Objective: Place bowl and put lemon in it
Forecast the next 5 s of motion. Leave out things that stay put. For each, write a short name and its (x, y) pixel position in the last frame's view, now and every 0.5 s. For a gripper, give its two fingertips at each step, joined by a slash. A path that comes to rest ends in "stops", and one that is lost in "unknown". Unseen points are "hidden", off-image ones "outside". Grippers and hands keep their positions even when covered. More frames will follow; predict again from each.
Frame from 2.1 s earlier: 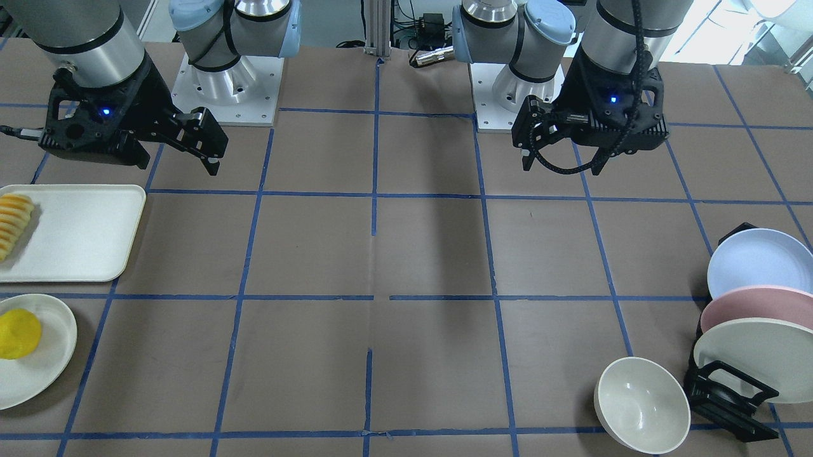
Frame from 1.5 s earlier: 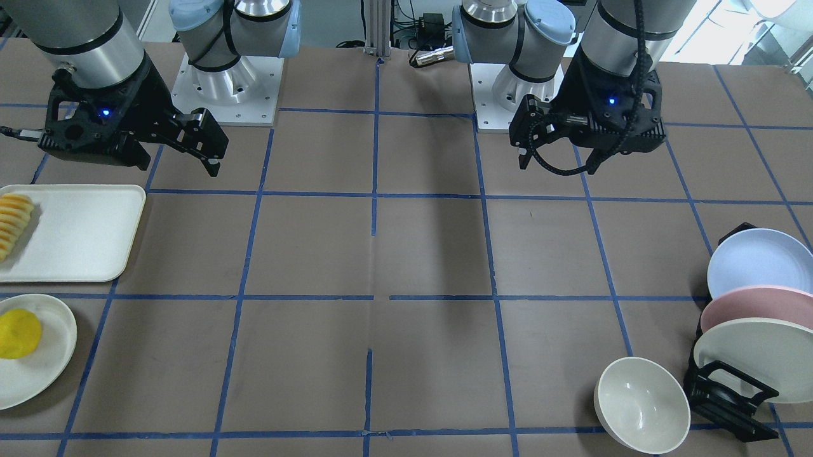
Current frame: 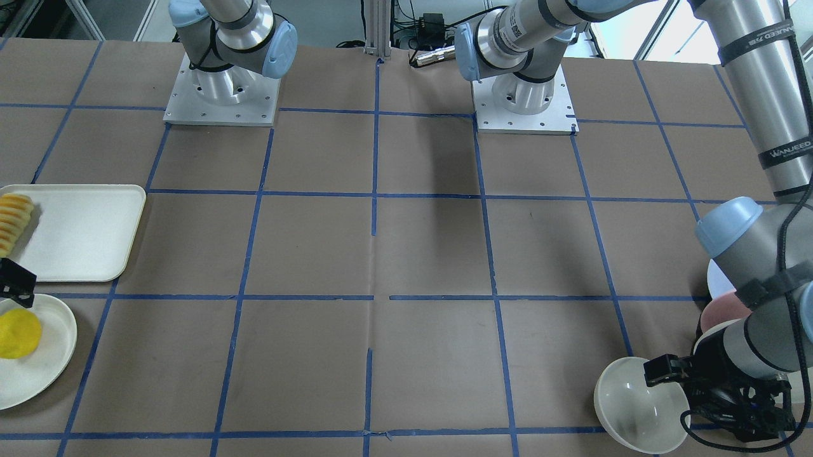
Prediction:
white bowl: (642, 405) (642, 405) (642, 405) (640, 404) (631, 398) (600, 385) (549, 367) (498, 349) (407, 317) (370, 297) (374, 289)
yellow lemon: (17, 334) (17, 334) (17, 334) (14, 332) (5, 324) (10, 314) (30, 303) (49, 292) (83, 284) (133, 279) (191, 276)
robot's left gripper: (699, 383)/(648, 380) (689, 392)/(639, 389) (680, 392)/(635, 390) (665, 392)/(641, 392) (653, 394)/(652, 394) (659, 392)/(659, 392) (659, 389)/(659, 389) (566, 363)/(566, 363) (425, 323)/(425, 323) (410, 294)/(410, 294) (417, 293)/(405, 292)
robot's right gripper: (27, 300)/outside (14, 323)/outside (34, 329)/outside (42, 329)/outside (29, 324)/outside (11, 307)/outside (41, 293)/outside (76, 283)/(33, 279) (109, 277)/(65, 273) (168, 273)/(125, 269) (221, 268)/(179, 266)

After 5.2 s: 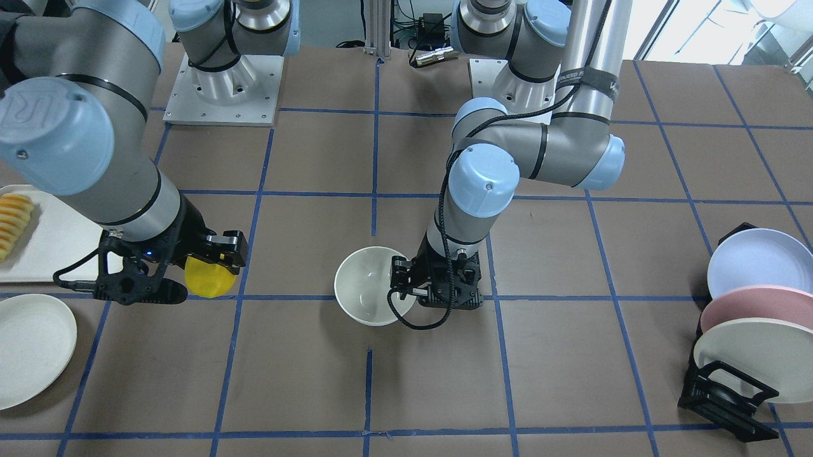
yellow lemon: (211, 274) (269, 284) (327, 294) (364, 299) (372, 296) (372, 291) stops
robot's left gripper: (437, 296)/(407, 294) (528, 254)/(471, 249) (581, 200)/(520, 194) (592, 183)/(530, 179) (595, 169)/(532, 165) (593, 164)/(530, 160) (596, 162)/(532, 158) (593, 168)/(530, 163) (584, 178)/(523, 172) stops
robot's right gripper: (236, 267)/(195, 265) (295, 272)/(256, 270) (355, 288)/(320, 285) (380, 293)/(347, 291) (389, 289)/(357, 287) (387, 284)/(356, 282) (389, 282)/(358, 280) (394, 280)/(352, 278) (372, 269)/(322, 264) (263, 245)/(209, 233) (198, 195)/(139, 184)

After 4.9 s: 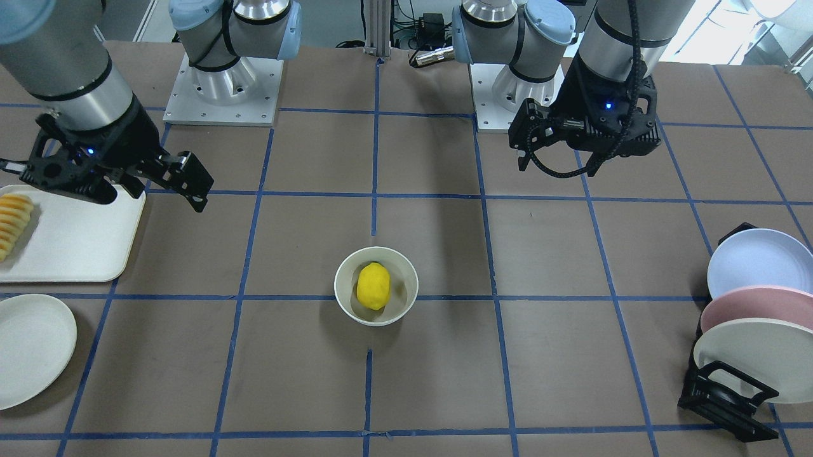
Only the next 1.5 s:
robot's right gripper: (203, 209)/(145, 196) (206, 171)/(144, 162) (219, 165)/(156, 158) (210, 167)/(146, 159)

